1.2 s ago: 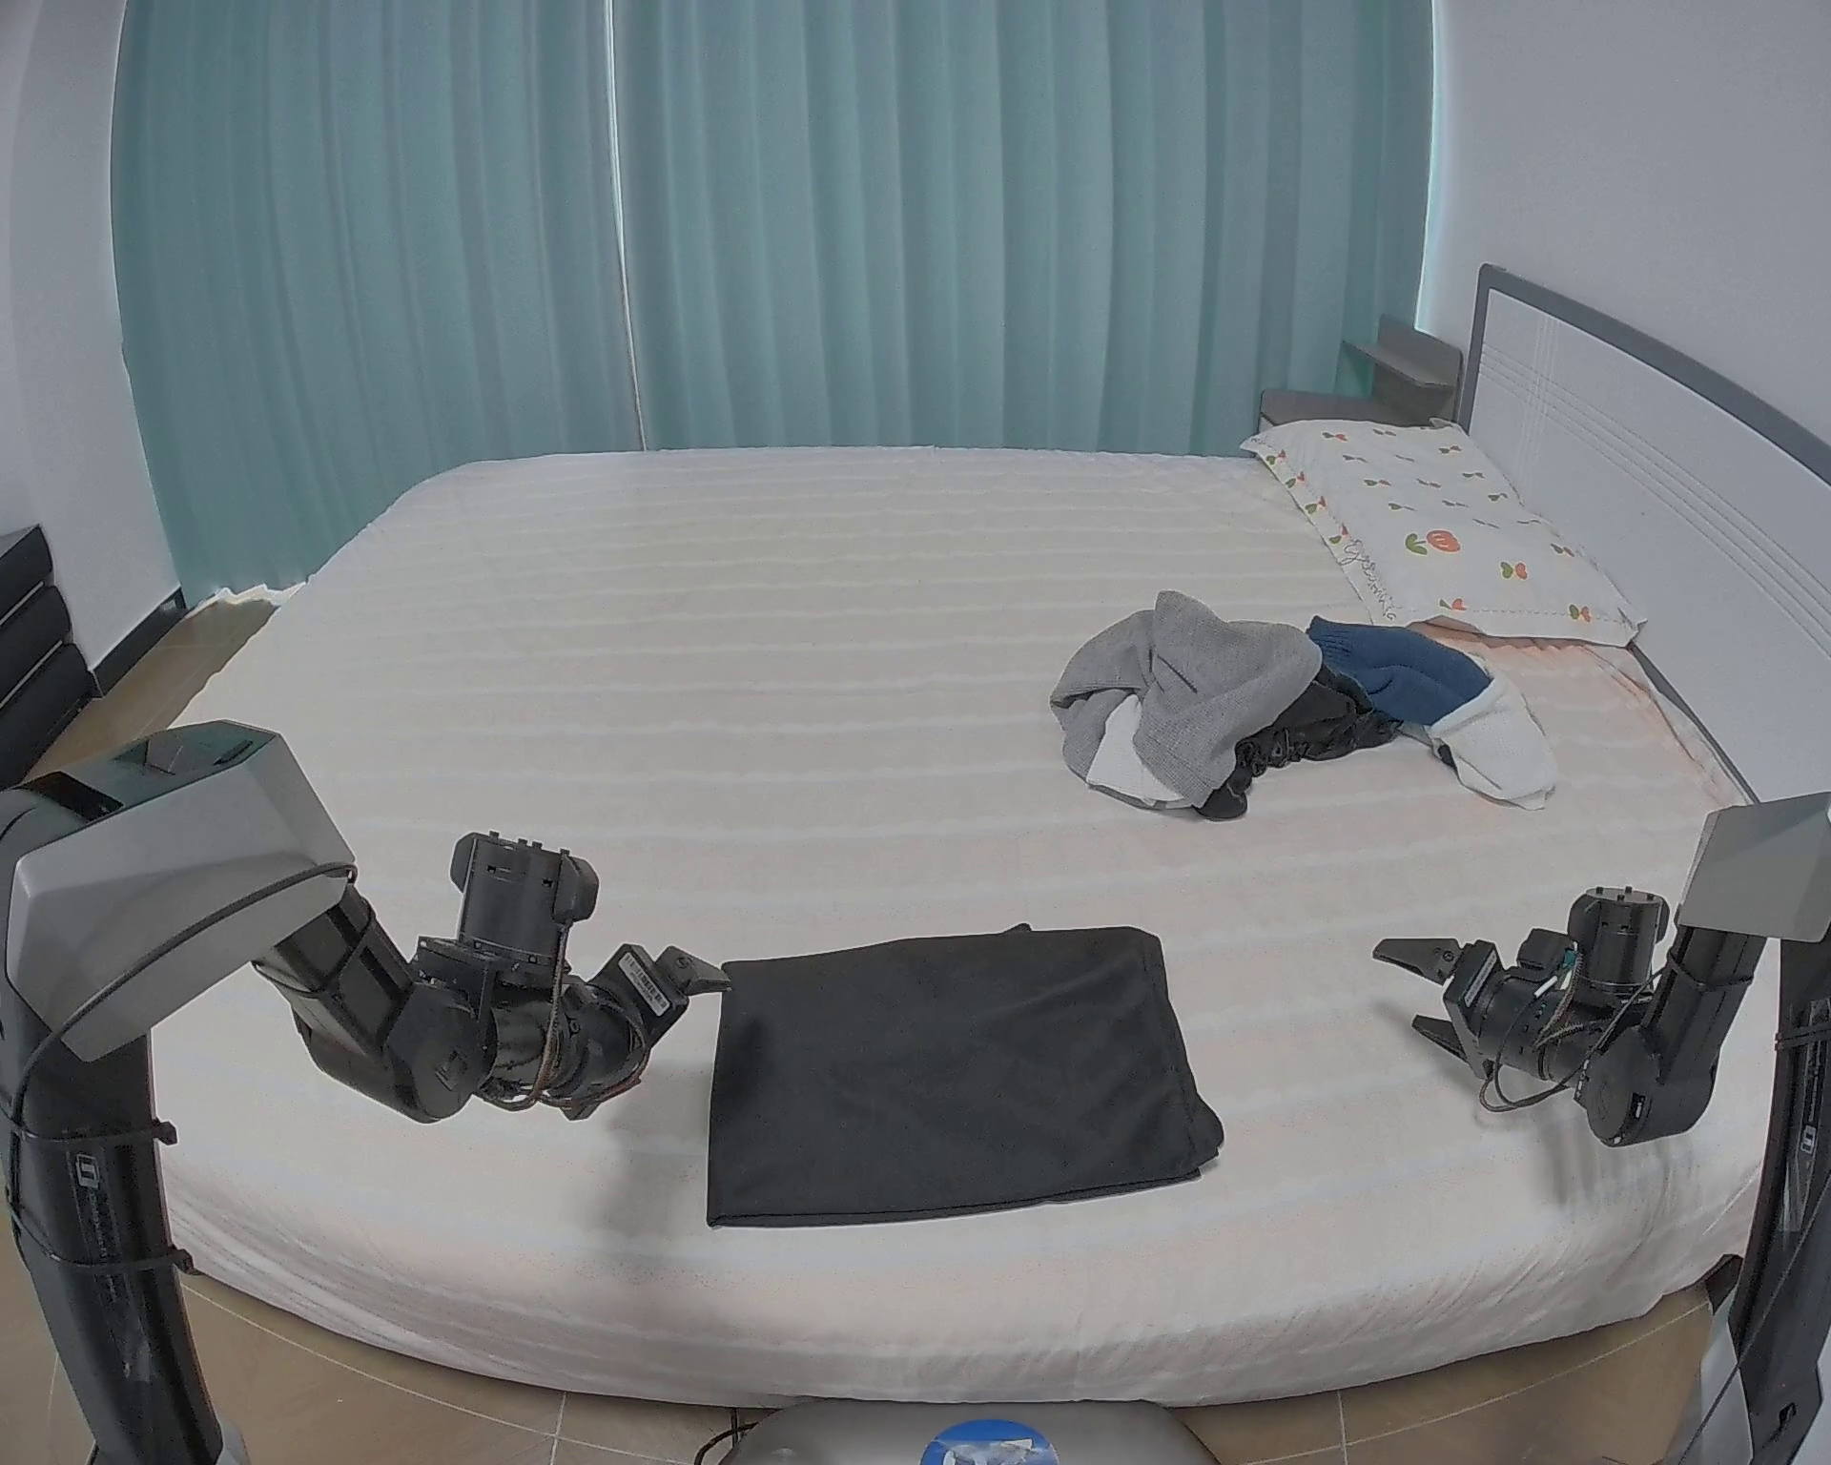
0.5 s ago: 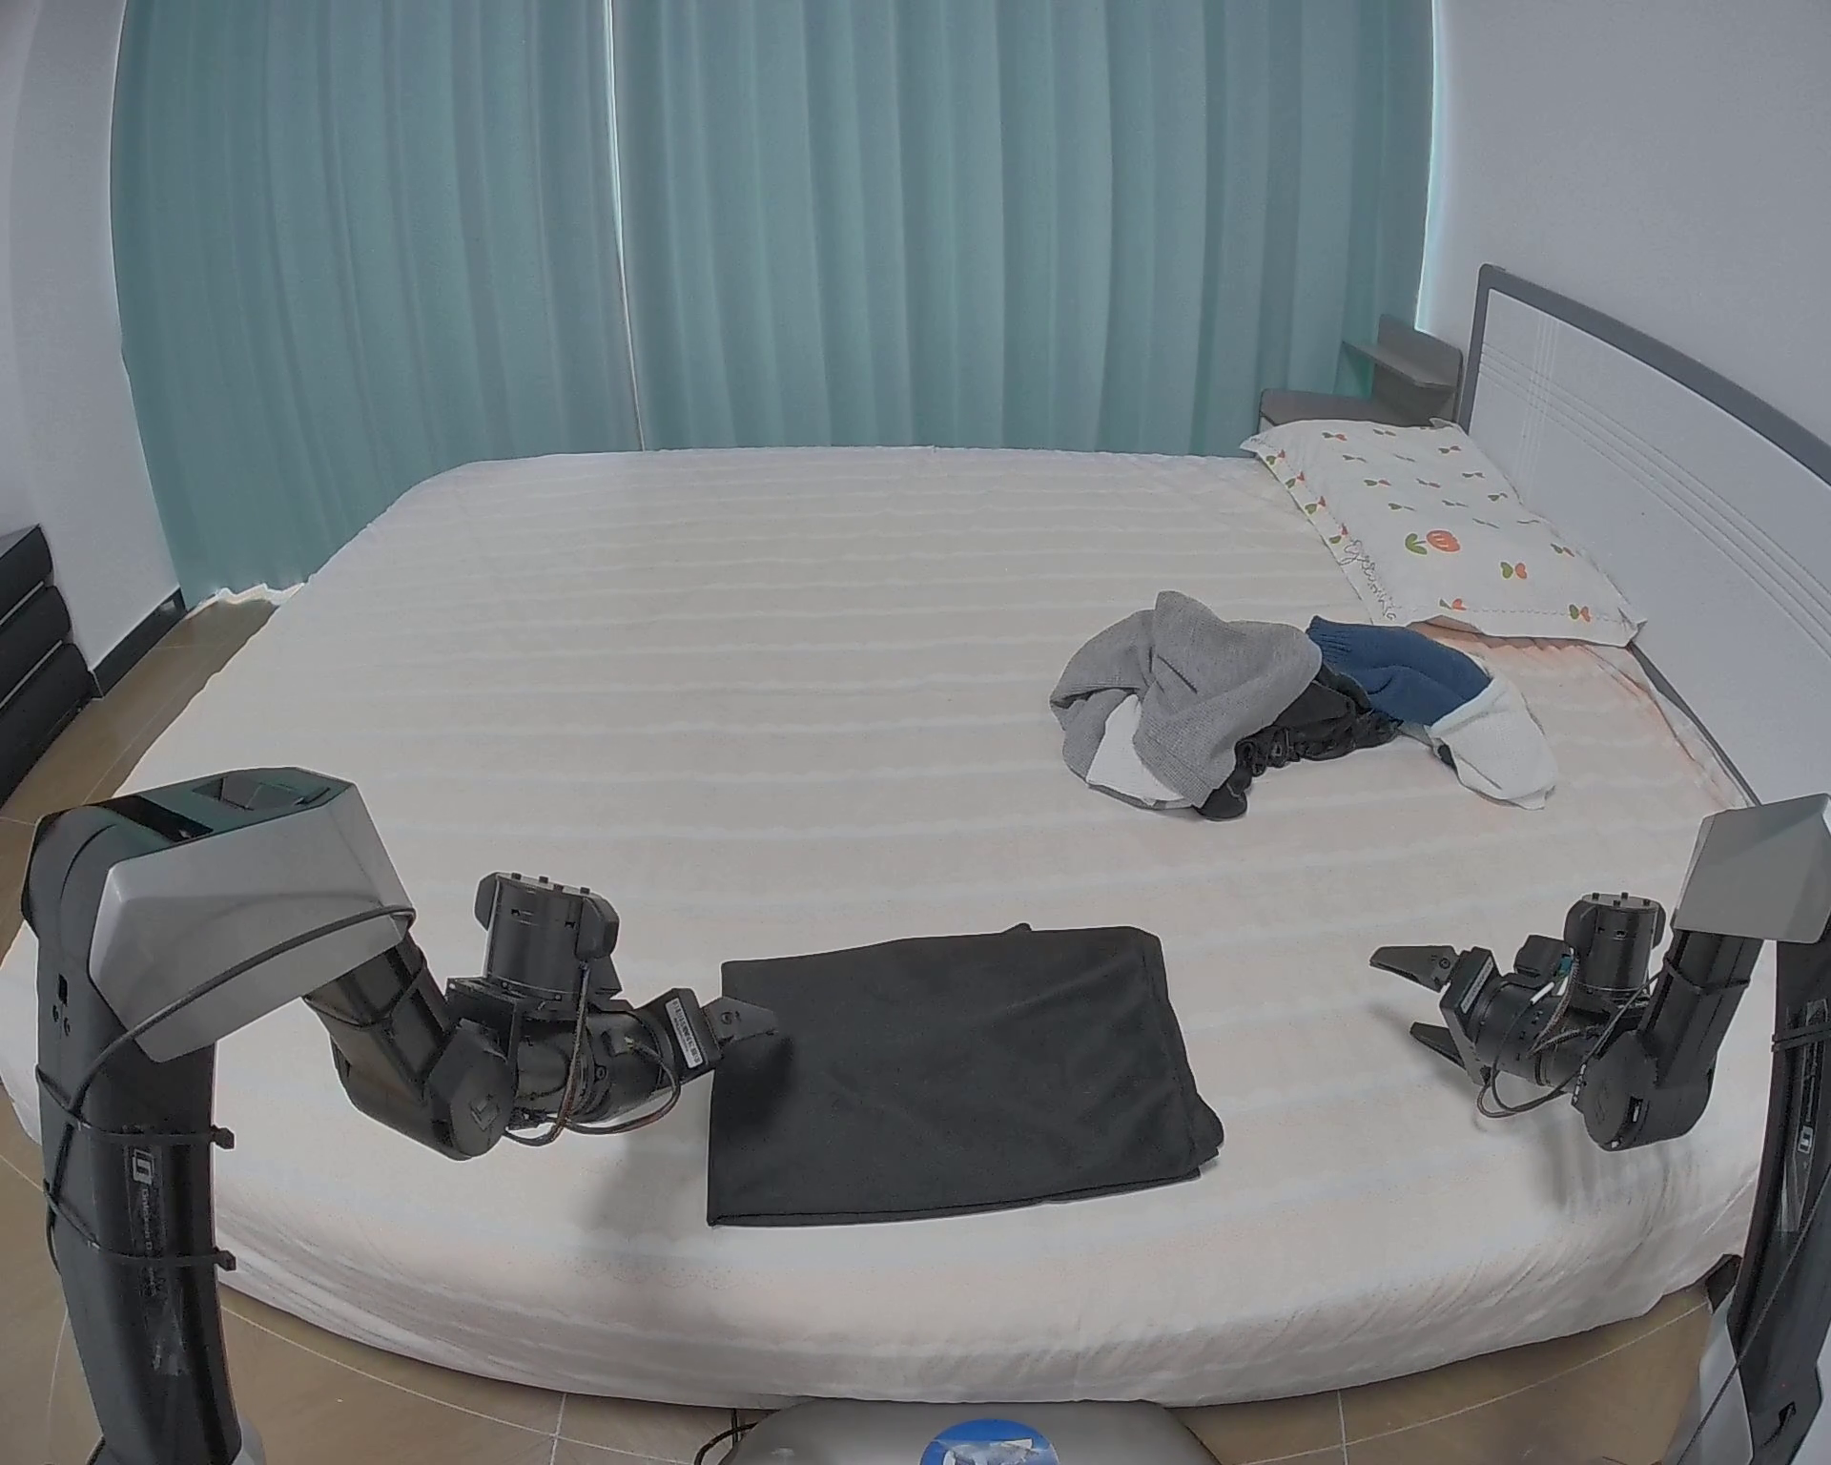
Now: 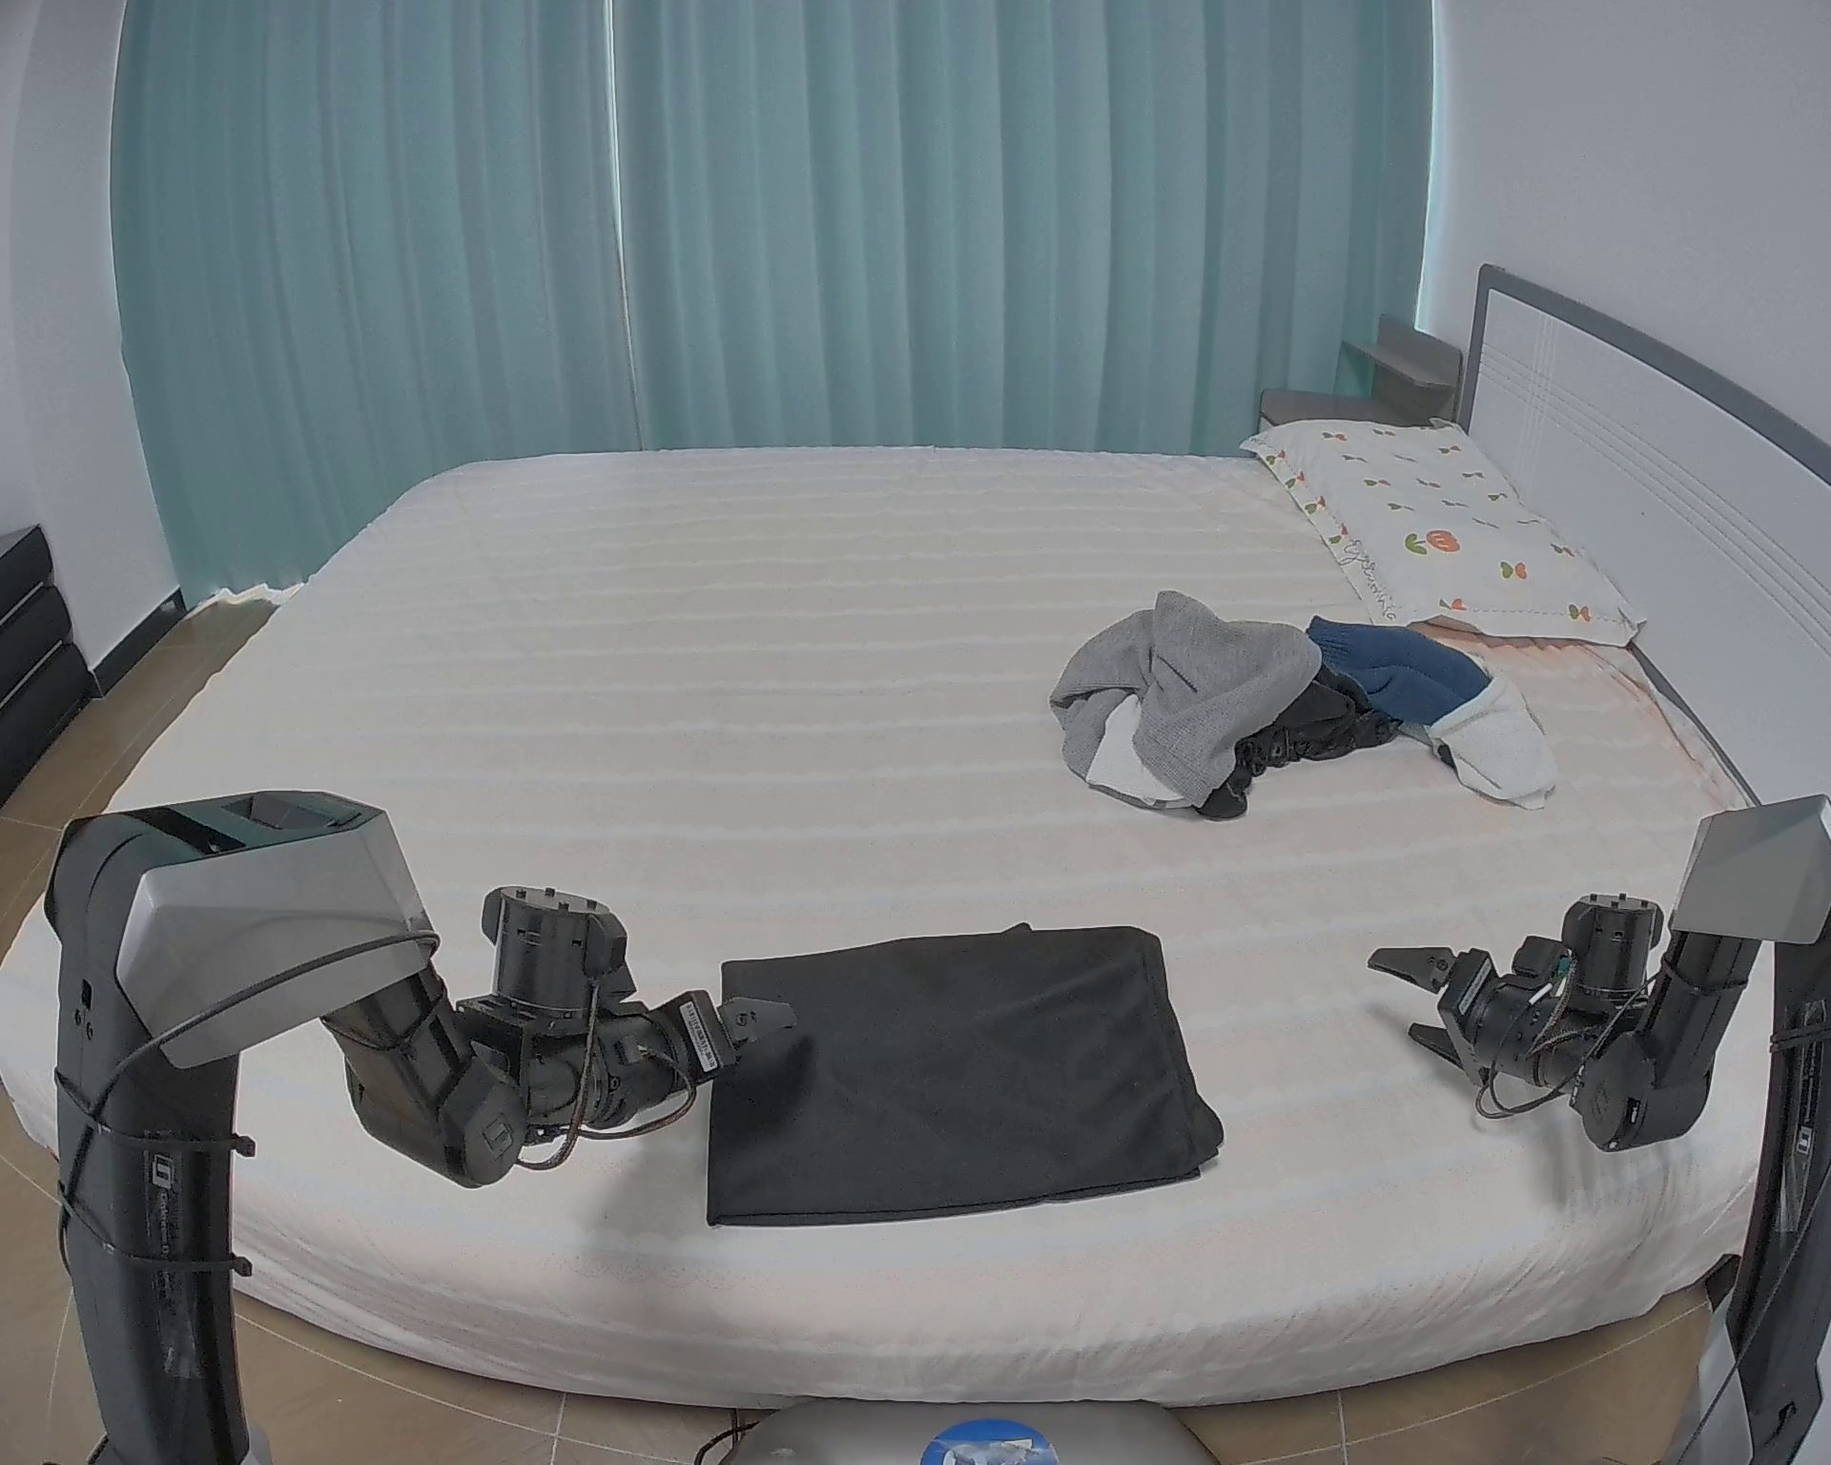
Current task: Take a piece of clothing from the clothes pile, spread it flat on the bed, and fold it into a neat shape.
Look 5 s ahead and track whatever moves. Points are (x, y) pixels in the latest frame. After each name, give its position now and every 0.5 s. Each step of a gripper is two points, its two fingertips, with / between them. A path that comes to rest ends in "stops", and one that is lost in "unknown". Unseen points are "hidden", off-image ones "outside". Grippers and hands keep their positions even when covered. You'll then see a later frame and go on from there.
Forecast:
robot's left gripper: (686, 1065)/(785, 1017) (704, 1093)/(807, 1050) (745, 1076)/(757, 1071) (740, 1077)/(746, 1075) (732, 1074)/(738, 1071) (733, 1074)/(739, 1071) (732, 1073)/(739, 1070) (732, 1072)/(738, 1069) (732, 1076)/(738, 1073) (734, 1080)/(741, 1078) (736, 1101)/(743, 1098)
robot's right gripper: (1380, 948)/(1418, 1017) (1376, 949)/(1414, 1019) (1376, 950)/(1414, 1019) (1376, 952)/(1414, 1020) (1376, 952)/(1414, 1020) (1373, 953)/(1411, 1022) (1327, 958)/(1370, 1028) (1279, 963)/(1329, 1034) (1228, 974)/(1288, 1043) (1232, 947)/(1287, 1021) (1233, 955)/(1288, 1028)

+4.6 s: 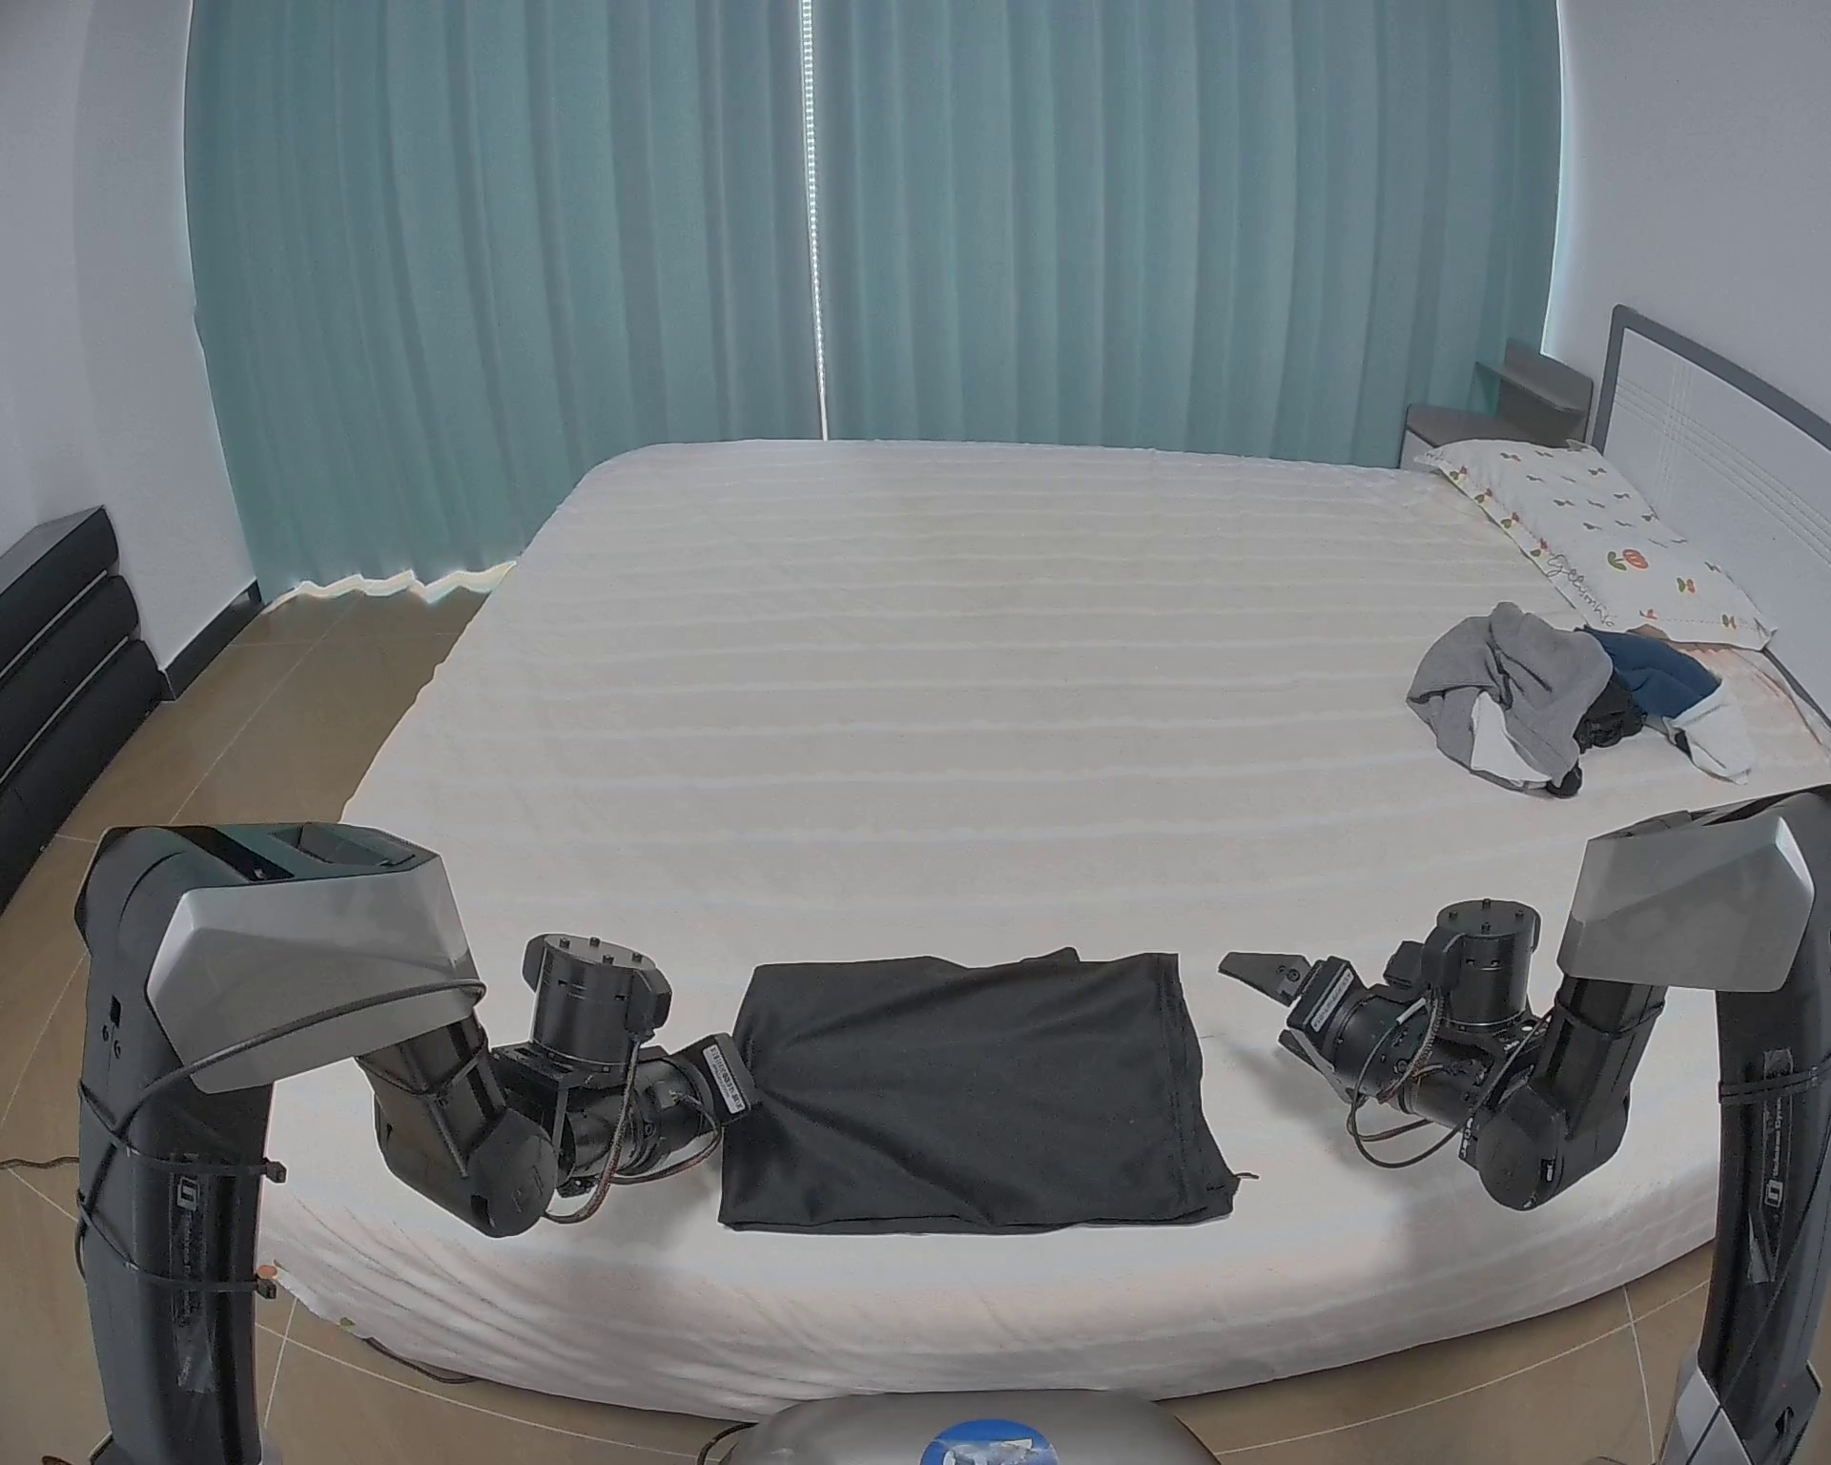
robot's left gripper: (734, 1082)/(740, 1079) (736, 1098)/(743, 1094) (717, 1104)/(724, 1101) (680, 1126)/(760, 1086) (630, 1098)/(734, 1036) (575, 1043)/(681, 975) (445, 929)/(564, 857) (248, 888)/(381, 837) outside/(65, 974) outside outside/(23, 1139)
robot's right gripper: (1232, 949)/(1287, 1023) (1235, 955)/(1289, 1028) (1235, 959)/(1290, 1032) (1230, 965)/(1285, 1038) (1228, 973)/(1285, 1044) (1202, 974)/(1285, 1028) (1308, 900)/(1405, 947) (1549, 936)/(1643, 944) (1773, 1150)/outside (1823, 1203)/outside (1820, 1136)/outside

